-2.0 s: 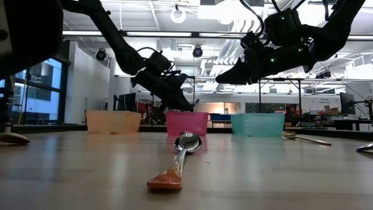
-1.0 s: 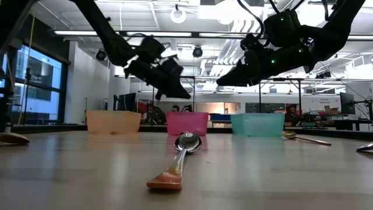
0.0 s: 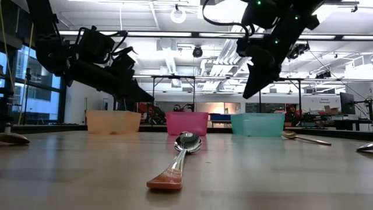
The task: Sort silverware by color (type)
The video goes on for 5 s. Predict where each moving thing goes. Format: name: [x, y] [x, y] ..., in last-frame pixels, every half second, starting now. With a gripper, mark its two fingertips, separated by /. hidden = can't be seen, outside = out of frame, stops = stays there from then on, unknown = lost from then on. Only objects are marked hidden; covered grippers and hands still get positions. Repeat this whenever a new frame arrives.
gold spoon: [304, 138] [304, 138] [305, 138] [282, 118] [253, 94] hidden hidden hidden hidden hidden hidden
robot's left gripper: [153, 99]/[153, 99] [155, 100]/[155, 100] [156, 103]/[156, 103] [157, 102]/[157, 102] [158, 101]/[158, 101] [158, 101]/[158, 101] [158, 102]/[158, 102] [174, 94]/[174, 94] [179, 101]/[181, 99] [175, 117]/[183, 114] [184, 132]/[192, 129]
robot's right gripper: [244, 98]/[244, 98] [280, 123]/[288, 123] [294, 143]/[300, 143] [278, 123]/[278, 123] [240, 83]/[240, 83] [245, 117]/[245, 117] [245, 122]/[247, 122] [224, 92]/[224, 92] [227, 67]/[227, 67] [229, 59]/[229, 59] [229, 59]/[229, 59]

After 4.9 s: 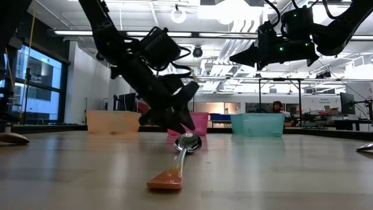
purple-handled spoon: [185, 135] [175, 137] [158, 135] [143, 135] [144, 136] [145, 136] [146, 136] [145, 123] [140, 100] [122, 96] [116, 112]
robot's left gripper: [184, 130]/[191, 127] [175, 139]/[181, 138] [160, 136]/[161, 137] [148, 98]/[148, 98] [153, 100]/[155, 99] [160, 130]/[163, 130] [158, 134]/[160, 135] [160, 135]/[160, 135] [154, 96]/[154, 96] [128, 87]/[128, 87] [126, 115]/[126, 115]

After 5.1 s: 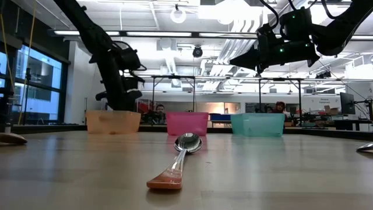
silver spoon with reddish handle end: [178, 161] [178, 161] [178, 161] [178, 161] [178, 161] [184, 160] [197, 157] [208, 155] [208, 156] [201, 145] [191, 119]
robot's left gripper: [124, 117]/[124, 117] [121, 112]/[122, 112] [140, 92]/[141, 92] [158, 84]/[159, 83] [154, 88]/[154, 87] stops
robot's right gripper: [229, 63]/[229, 63] [229, 63]/[229, 63] [231, 70]/[231, 70] [227, 80]/[227, 80] [222, 97]/[222, 100] [185, 126]/[190, 138] [186, 127]/[190, 136] [186, 122]/[188, 129] [179, 143]/[180, 151] [180, 146]/[180, 147] [179, 93]/[179, 93]

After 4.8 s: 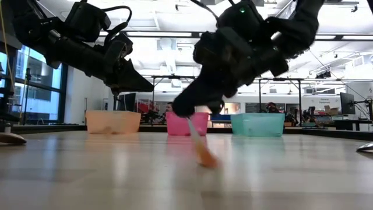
silver spoon with reddish handle end: [195, 136] [184, 94] [187, 103] [191, 117] hidden hidden hidden hidden hidden hidden hidden
purple-handled spoon: [367, 148] [367, 148] [367, 148] [367, 148] [367, 148] [367, 148] [367, 148] [367, 148] [367, 148] [359, 143] [328, 146]
robot's left gripper: [152, 89]/[153, 88] [152, 89]/[153, 88] [152, 89]/[153, 88] [152, 89]/[153, 88] [152, 89]/[153, 88] [152, 89]/[152, 88] [153, 88]/[153, 87] [153, 88]/[153, 87] [153, 88]/[153, 87] [153, 88]/[153, 87] [159, 80]/[159, 79]
robot's right gripper: [176, 106]/[176, 106] [182, 87]/[182, 87] [195, 85]/[195, 85] [193, 107]/[193, 107] [192, 96]/[195, 98] [202, 79]/[202, 79] [268, 97]/[268, 97] outside outside outside [310, 126]/[310, 126]

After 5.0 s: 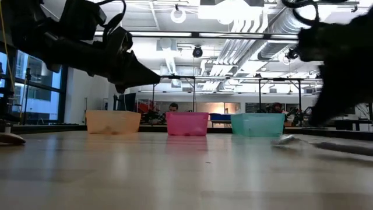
purple-handled spoon: [328, 146] [322, 148] [316, 149] [310, 149] [303, 148] [278, 135] [240, 112] [203, 54] [191, 28] [191, 24] [175, 44]
robot's left gripper: [159, 80]/[159, 79] [163, 90]/[163, 88] [163, 89]/[163, 88] [164, 89]/[163, 88] [164, 89]/[163, 88] [164, 89]/[163, 88] [163, 86]/[163, 84] [164, 71]/[164, 70] [189, 48]/[190, 39] [196, 35]/[197, 28] [195, 33]/[196, 30]
robot's right gripper: [310, 126]/[310, 126] [255, 122]/[255, 122] [280, 126]/[286, 128] [274, 144]/[281, 142] [266, 143]/[268, 142] [258, 147]/[258, 147] [224, 105]/[224, 105] [196, 43]/[196, 43] [184, 13]/[184, 13] [185, 6]/[185, 6] [184, 14]/[185, 18]

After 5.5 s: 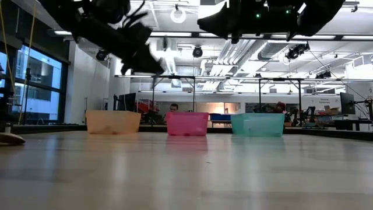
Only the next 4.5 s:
purple-handled spoon: [159, 64] [124, 93] [114, 121] hidden hidden hidden hidden hidden hidden hidden
robot's left gripper: [164, 71]/[165, 69] [124, 97]/[126, 96] [114, 124]/[116, 124] [113, 108]/[118, 107] [97, 87]/[100, 86] [45, 79]/[52, 74] outside outside outside/[9, 135] outside/[0, 146]
robot's right gripper: [197, 22]/[199, 26] [199, 30]/[199, 30] [199, 31]/[199, 31] [199, 32]/[199, 32] [199, 34]/[199, 34] [199, 36]/[199, 36] [199, 37]/[199, 37] [199, 37]/[199, 38] [198, 34]/[198, 34] [198, 33]/[198, 33]

